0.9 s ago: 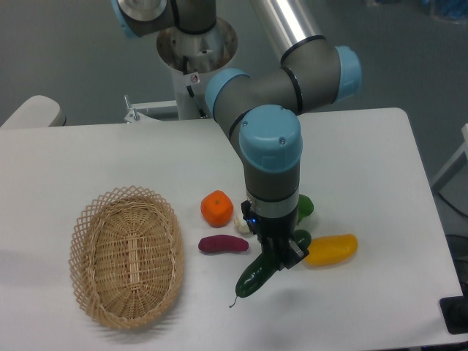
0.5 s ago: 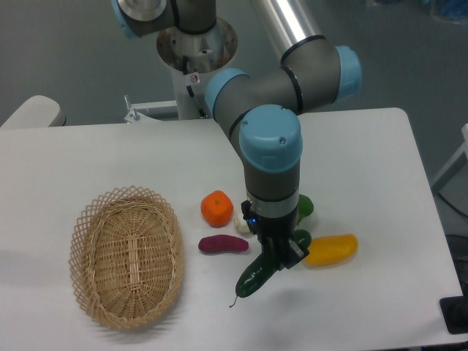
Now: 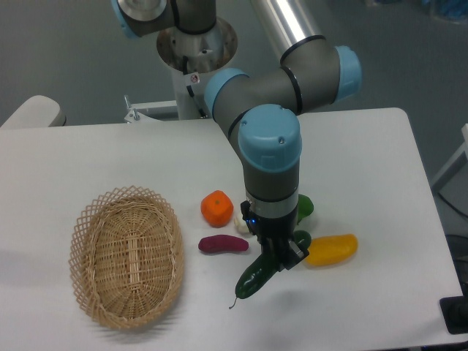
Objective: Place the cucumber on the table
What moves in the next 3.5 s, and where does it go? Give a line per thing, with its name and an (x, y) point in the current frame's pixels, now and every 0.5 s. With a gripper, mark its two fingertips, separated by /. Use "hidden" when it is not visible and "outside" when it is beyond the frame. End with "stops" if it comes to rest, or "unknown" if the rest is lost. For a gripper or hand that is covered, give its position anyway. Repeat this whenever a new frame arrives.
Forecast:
dark green cucumber: (272, 265) (268, 276) (266, 304) (263, 304) stops
gripper: (278, 263)/(271, 255) (275, 271)/(268, 263) (273, 304)/(267, 296) (269, 303)/(265, 295) (268, 300)/(263, 292) (278, 313)/(257, 278) (279, 318)/(252, 284) (266, 282)/(238, 248)

